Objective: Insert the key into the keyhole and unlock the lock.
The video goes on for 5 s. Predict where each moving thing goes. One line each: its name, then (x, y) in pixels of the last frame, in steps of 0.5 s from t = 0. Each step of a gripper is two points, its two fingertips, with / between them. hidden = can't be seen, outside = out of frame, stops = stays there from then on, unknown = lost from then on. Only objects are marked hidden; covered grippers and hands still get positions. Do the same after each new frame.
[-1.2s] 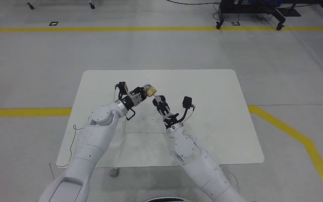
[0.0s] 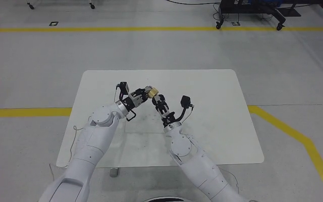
small silver key: (156, 98) (156, 98) (155, 98) (155, 97) (156, 98) (156, 99) (156, 99) (157, 100) (157, 101) (155, 102) (152, 104)
robot's right gripper: (155, 95)/(156, 95) (157, 95)/(158, 98) (156, 97)/(156, 97) (156, 96)/(158, 100) (154, 97)/(154, 100) (154, 99)/(154, 99) (156, 98)/(155, 100) (157, 98)/(156, 101) (155, 100)/(155, 100) (157, 100)/(157, 101) (159, 101)/(157, 103)

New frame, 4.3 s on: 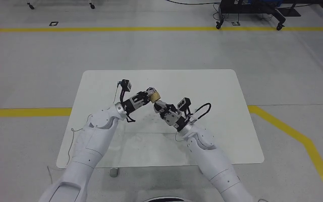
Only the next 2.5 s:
brass padlock: (154, 95) (152, 96) (149, 97) (154, 109) (157, 116) (157, 115)
small silver key: (157, 102) (153, 103) (149, 105) (155, 116) (159, 122) (158, 121)
robot's left gripper: (157, 91)/(157, 91) (156, 90)/(156, 90) (154, 87)/(154, 87) (157, 104)/(157, 104) (154, 112)/(160, 112) (133, 84)/(149, 85)
robot's right gripper: (155, 100)/(155, 101) (157, 101)/(157, 102) (171, 96)/(157, 111) (197, 98)/(182, 109) (197, 98)/(182, 109) (209, 96)/(192, 102)

